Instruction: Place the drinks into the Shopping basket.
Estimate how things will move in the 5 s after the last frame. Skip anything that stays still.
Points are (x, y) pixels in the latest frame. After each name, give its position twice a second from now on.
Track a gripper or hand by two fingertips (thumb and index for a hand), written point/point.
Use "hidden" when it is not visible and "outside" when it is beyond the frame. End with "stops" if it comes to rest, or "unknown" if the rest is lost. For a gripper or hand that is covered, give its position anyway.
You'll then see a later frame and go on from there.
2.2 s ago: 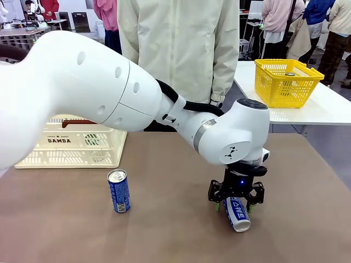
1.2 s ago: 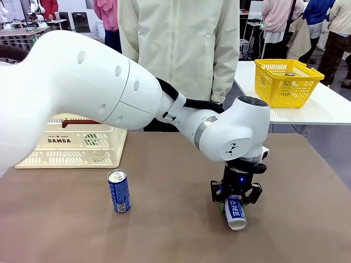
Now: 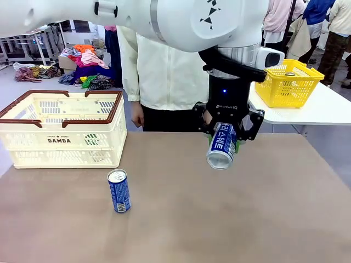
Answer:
blue drink can: (223, 145) (163, 110) (52, 84) (46, 91) (55, 93) (62, 106) (61, 116) hidden hidden hidden hidden
robot's left gripper: (237, 151)/(215, 146) (179, 86)/(162, 87) (68, 89)/(51, 90) (61, 96)/(43, 98) (69, 97)/(52, 98) (71, 112)/(57, 112) (74, 121)/(60, 121) (79, 117)/(60, 117) (80, 110)/(57, 111) (56, 71)/(35, 83) (43, 70)/(23, 85)

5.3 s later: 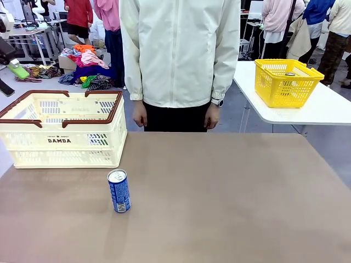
green drink can: (288, 84) (288, 84) (288, 84) (288, 84) (288, 84) (288, 84) (288, 84) (288, 84) (287, 84) (285, 81) (249, 154)
hand on the left: (146, 125)/(141, 127) (145, 122)/(140, 124) (144, 120)/(139, 122) (144, 121)/(140, 123) (151, 123)/(146, 125) (175, 126)/(172, 129) (188, 128)/(185, 131) (175, 127)/(171, 131) (167, 126)/(163, 130) (157, 127)/(152, 130) (145, 115)/(141, 116)
hand on the right: (205, 126)/(209, 129) (203, 124)/(207, 127) (202, 122)/(206, 124) (203, 122)/(207, 125) (209, 117)/(212, 120) (226, 88)/(231, 90) (257, 65)/(264, 65) (285, 79)/(294, 80) (281, 80)/(290, 82) (276, 80)/(292, 84) (244, 149)/(253, 160)
robot's left gripper: (43, 70)/(23, 85) (25, 78)/(12, 94) (11, 58)/(2, 88) outside outside outside (2, 104)/outside (82, 144)/(55, 154) (103, 166)/(73, 168) (103, 160)/(72, 163) (127, 146)/(99, 151)

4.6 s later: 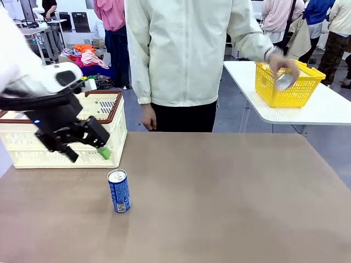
blue drink can: (120, 191) (120, 191) (120, 191) (120, 191) (120, 192) (118, 190) (97, 138) (76, 100) (73, 97) (62, 89) (47, 93)
green drink can: (285, 80) (240, 173) (241, 193) stops
hand on the left: (155, 128)/(150, 130) (143, 112)/(139, 113) (143, 110)/(139, 111) (148, 117)/(144, 119) (154, 125)/(150, 127) (157, 127)/(153, 130) (154, 125)/(150, 127) (148, 121)/(144, 123) (143, 119)/(139, 121) (141, 117)/(137, 119) (138, 111)/(135, 113)
hand on the right: (275, 80)/(292, 84) (236, 167)/(243, 179) (233, 185)/(241, 201) (227, 157)/(233, 167) (221, 129)/(224, 133) (219, 129)/(223, 131) (216, 128)/(219, 130) (207, 125)/(210, 128) (199, 124)/(203, 128) (202, 123)/(206, 126) (207, 117)/(210, 119)
robot's left gripper: (107, 158)/(77, 160) (128, 147)/(101, 151) (128, 171)/(99, 173) (131, 185)/(102, 184) (131, 190)/(110, 190) (128, 190)/(110, 190) (98, 114)/(79, 116) (86, 97)/(66, 100) (85, 81)/(66, 84) (80, 70)/(64, 74) (50, 89)/(34, 92)

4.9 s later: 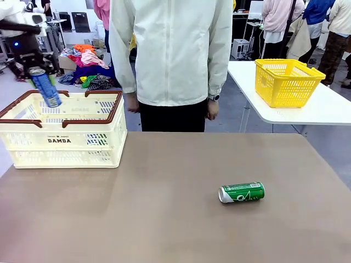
blue drink can: (46, 88) (51, 116) (51, 127) (82, 138) (89, 140) stops
robot's left gripper: (54, 85)/(38, 87) (57, 113)/(42, 115) (59, 125)/(44, 127) (61, 123)/(38, 125) (59, 101)/(33, 104) (29, 51)/(8, 73) (35, 59)/(35, 91) (25, 55)/(26, 87) (28, 57)/(29, 89) stops
robot's right gripper: outside outside outside outside outside outside outside outside outside outside (288, 185)/(268, 154)

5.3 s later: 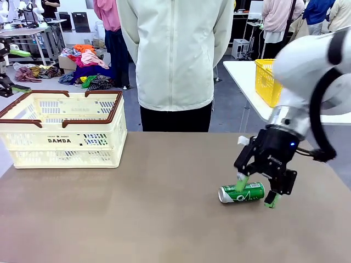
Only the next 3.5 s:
robot's right gripper: (268, 207)/(239, 193) (266, 177)/(242, 179) (267, 181)/(243, 182) (254, 174)/(240, 186) (241, 171)/(250, 192) (241, 172)/(251, 193) (240, 182)/(250, 202) (238, 189)/(248, 208)

